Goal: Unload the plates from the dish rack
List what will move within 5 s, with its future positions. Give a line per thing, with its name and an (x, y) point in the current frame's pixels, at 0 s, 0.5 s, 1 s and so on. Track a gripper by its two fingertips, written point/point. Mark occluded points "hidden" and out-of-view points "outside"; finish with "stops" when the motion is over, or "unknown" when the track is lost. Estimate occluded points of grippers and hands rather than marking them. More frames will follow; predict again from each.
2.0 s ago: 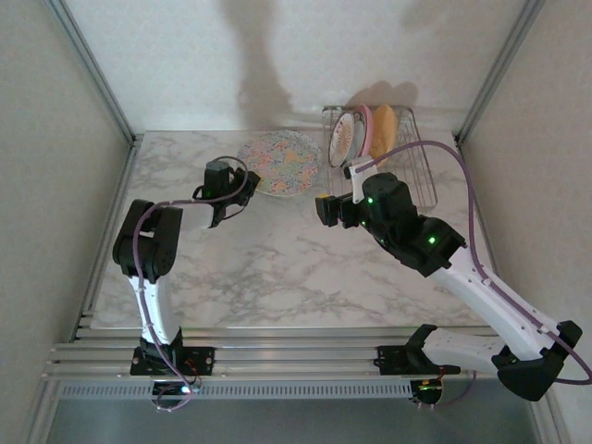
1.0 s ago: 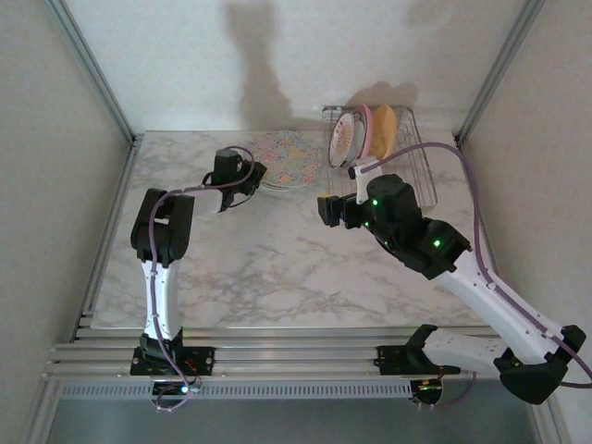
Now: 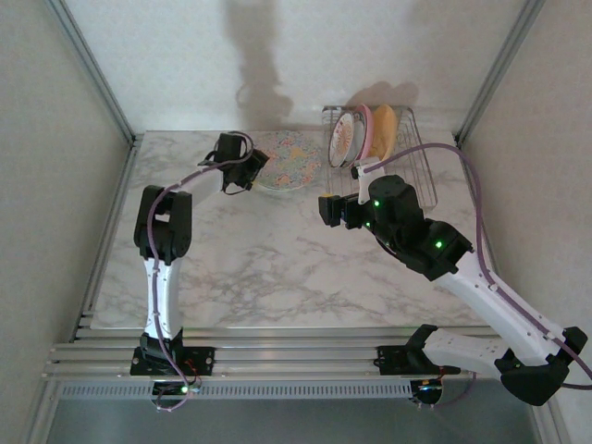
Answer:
yellow plate: (380, 136) (380, 136) (380, 136) (380, 136) (380, 136) (380, 136) (380, 135) (380, 130) hidden (423, 105) (390, 126)
robot's left gripper: (257, 178)/(266, 163) (255, 180)/(266, 163) (252, 181)/(265, 163) (245, 174)/(261, 154) (258, 172)/(275, 156) (246, 184)/(259, 171) (245, 185)/(258, 172) (249, 187)/(263, 173) (257, 181)/(270, 167) (317, 167)/(333, 154) (353, 166)/(365, 157)
robot's right gripper: (325, 196)/(362, 187) (326, 199)/(363, 189) (335, 201)/(374, 194) (400, 151)/(431, 158) (387, 143)/(404, 147) (382, 142)/(394, 144) (390, 139)/(395, 140) (392, 131)/(396, 132) (404, 121)/(408, 121) (440, 121)/(446, 122) (406, 146)/(409, 148)

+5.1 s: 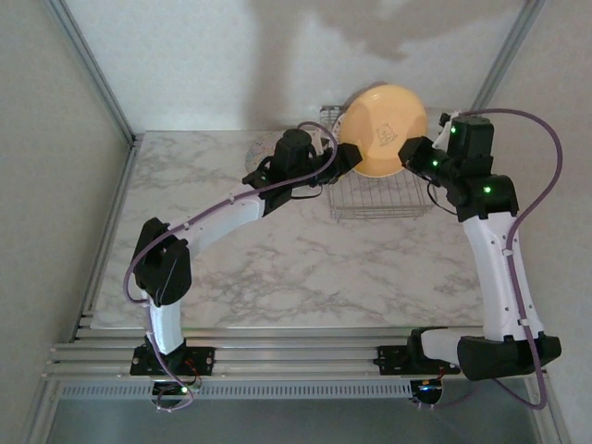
yellow plate: (383, 130) (363, 143) (287, 179) (271, 226) (277, 235) (284, 240) (289, 238) stops
robot's left gripper: (355, 165)/(364, 157) (344, 161)/(345, 160) (264, 201)/(265, 200) (248, 245)/(248, 243) (253, 252)/(254, 251) (261, 255)/(262, 254) (263, 255)/(269, 249) (256, 248)/(271, 236) (245, 221)/(259, 208) (239, 212)/(252, 198) (236, 208)/(250, 193)
robot's right gripper: (403, 149)/(407, 152) (383, 153)/(400, 165) (345, 179)/(378, 176) (324, 213)/(357, 196) (323, 215)/(356, 197) (322, 214)/(356, 198) (344, 186)/(383, 178) (364, 148)/(398, 149) (366, 129)/(386, 131) (360, 122)/(375, 123) (365, 122)/(376, 123)

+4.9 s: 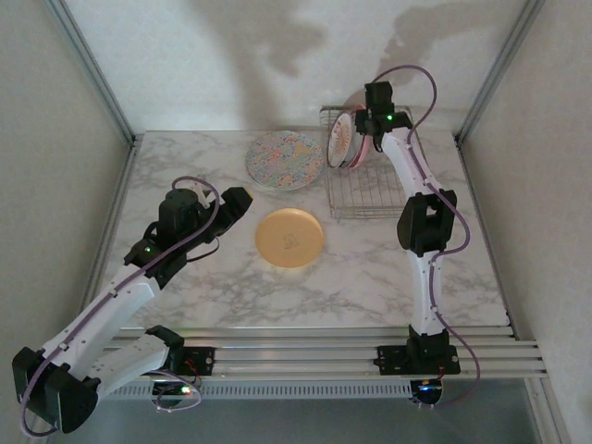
pink plate: (358, 136) (358, 136) (358, 136) (359, 135) (362, 133) (367, 122) (374, 116) (395, 118) (401, 134) (377, 159) (373, 169)
robot's left gripper: (236, 209)/(250, 195) (236, 208)/(249, 193) (235, 207)/(249, 193) (236, 206)/(249, 191) (236, 204)/(249, 189) (236, 202)/(249, 188) (236, 202)/(249, 187) (238, 198)/(250, 183) (298, 176)/(313, 162) (339, 174)/(353, 166) (338, 172)/(339, 171)
robot's right gripper: (365, 121)/(376, 122) (367, 121)/(374, 121) (368, 120)/(375, 120) (369, 120)/(373, 120) (375, 117)/(378, 117) (388, 105)/(390, 104) (393, 101)/(395, 101) (414, 103)/(416, 102) (442, 124)/(445, 124) (415, 155)/(417, 155) (396, 166)/(413, 171)

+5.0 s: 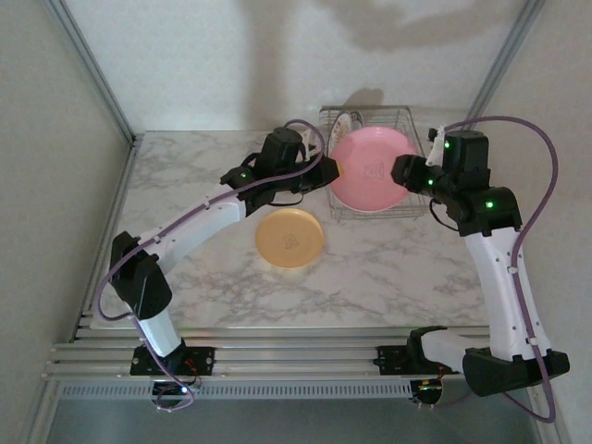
pink plate: (373, 169) (306, 203) (296, 223) (289, 238) stops
robot's left gripper: (338, 172)/(339, 171) (273, 208)/(275, 208) (253, 249)/(254, 248) (260, 241)/(261, 241) (263, 239)/(264, 238) (261, 239)/(266, 237) (257, 241)/(269, 235) (250, 239)/(270, 232) (250, 223)/(273, 214) (245, 194)/(262, 182) (225, 204)/(239, 191)
robot's right gripper: (397, 166)/(414, 170) (366, 193)/(396, 191) (354, 229)/(383, 222) (351, 229)/(380, 222) (349, 229)/(379, 222) (347, 226)/(377, 219) (346, 224)/(376, 218) (348, 217)/(380, 212) (374, 161)/(396, 164) (362, 143)/(378, 146) (356, 146)/(367, 148)

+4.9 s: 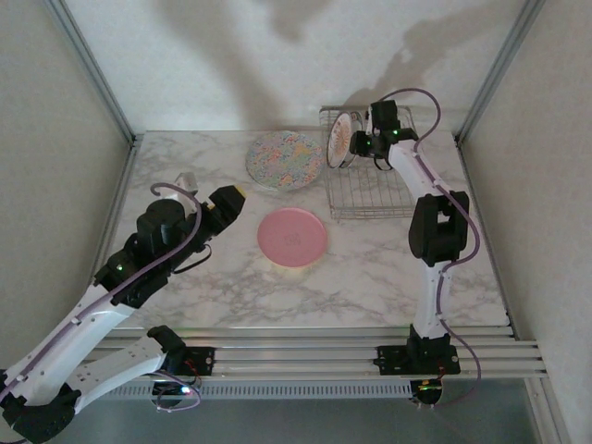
white plate with green lettered rim: (350, 140) (350, 140) (352, 141) (360, 130) (386, 117) (388, 128) (360, 149) (351, 151) (306, 182) (283, 240) (286, 239)
robot's left gripper: (227, 204)/(242, 190) (225, 206)/(239, 192) (225, 207)/(240, 193) (229, 207)/(244, 193) (253, 195)/(269, 182) (315, 181)/(332, 170) (329, 174)/(342, 165) (327, 161)/(328, 161) (284, 193)/(285, 193) (263, 246)/(264, 246) (266, 250)/(267, 249)
robot's right gripper: (356, 146)/(368, 148) (355, 142)/(364, 144) (363, 142)/(363, 142) (368, 136)/(369, 136) (405, 117)/(406, 117) (417, 138)/(418, 138) (383, 164)/(384, 165) (380, 168)/(380, 168) (357, 174)/(383, 180) (343, 216)/(374, 210) (338, 216)/(369, 210)

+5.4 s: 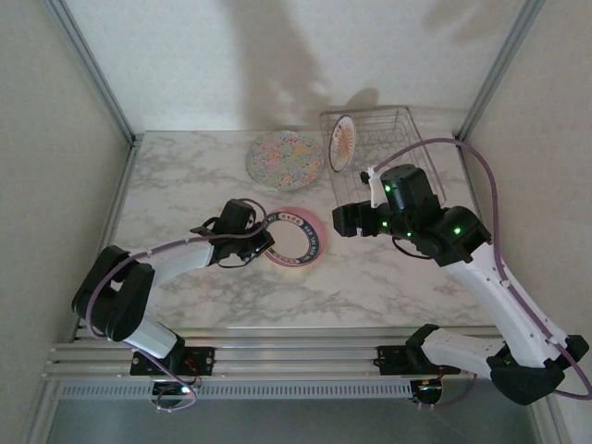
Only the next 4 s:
robot's left gripper: (270, 244)/(272, 243) (265, 244)/(275, 236) (255, 247)/(271, 237) (247, 234)/(268, 221) (240, 197)/(260, 182) (223, 184)/(238, 168) (219, 189)/(235, 173) stops
robot's right gripper: (337, 215)/(368, 208) (336, 213)/(367, 206) (334, 211)/(366, 204) (345, 185)/(378, 184) (353, 145)/(375, 149) (343, 139)/(365, 141) (346, 138)/(361, 140) (350, 136)/(354, 136) (348, 130)/(351, 130)

